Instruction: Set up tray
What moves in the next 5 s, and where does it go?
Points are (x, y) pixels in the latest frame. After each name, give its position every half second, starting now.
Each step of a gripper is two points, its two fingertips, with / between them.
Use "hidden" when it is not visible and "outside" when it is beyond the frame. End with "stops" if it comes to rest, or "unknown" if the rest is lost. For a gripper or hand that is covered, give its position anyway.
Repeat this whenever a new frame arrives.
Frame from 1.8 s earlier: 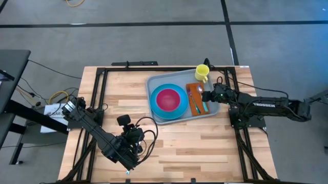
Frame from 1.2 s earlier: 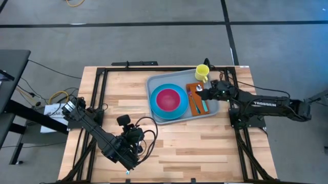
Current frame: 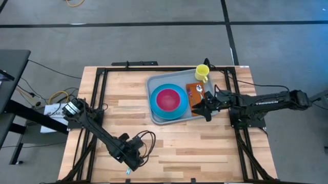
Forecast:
knife with teal handle: (134, 156) (134, 156) (135, 156) (141, 150) (153, 137) (161, 130) (169, 124) (176, 118) (182, 112) (188, 106) (203, 95)
robot's left gripper: (135, 148)/(137, 151) (135, 153)/(139, 157) (133, 154)/(137, 158) (137, 150)/(138, 150) (159, 126)/(159, 126) (169, 118)/(169, 118) (169, 116)/(169, 116) (169, 116)/(169, 116) (168, 116)/(170, 118) (165, 119)/(167, 123) (164, 112)/(166, 116)
robot's right gripper: (191, 111)/(192, 108) (191, 114)/(191, 109) (191, 113)/(191, 109) (189, 113)/(189, 108) (178, 117)/(177, 112) (168, 116)/(169, 111) (166, 113)/(167, 109) (167, 110)/(167, 110) (167, 112)/(167, 112) (180, 109)/(180, 109) (199, 92)/(199, 92)

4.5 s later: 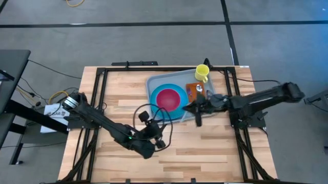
knife with teal handle: (188, 106) (203, 95) (201, 98) (202, 100) (202, 100) (201, 100) (199, 101) stops
robot's left gripper: (165, 119)/(167, 123) (164, 112)/(166, 116) (166, 112)/(168, 115) (165, 112)/(167, 115) (165, 112)/(167, 116) (165, 113)/(167, 117) (165, 114)/(167, 118) (145, 104)/(148, 107) (121, 106)/(124, 110) (122, 108)/(124, 111) (125, 117)/(126, 120)
robot's right gripper: (180, 109)/(180, 109) (199, 92)/(199, 92) (195, 95)/(195, 95) (195, 94)/(196, 93) (196, 94)/(198, 92) (195, 97)/(197, 95) (198, 96)/(200, 93) (199, 95)/(200, 92) (210, 103)/(209, 98) (205, 105)/(205, 100) (205, 99)/(206, 94)

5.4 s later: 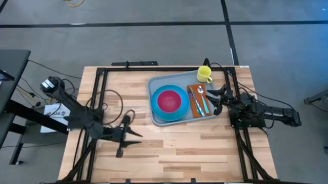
robot's left gripper: (142, 136)/(142, 141) (135, 106)/(135, 110) (128, 106)/(128, 110) (130, 104)/(130, 108) stops

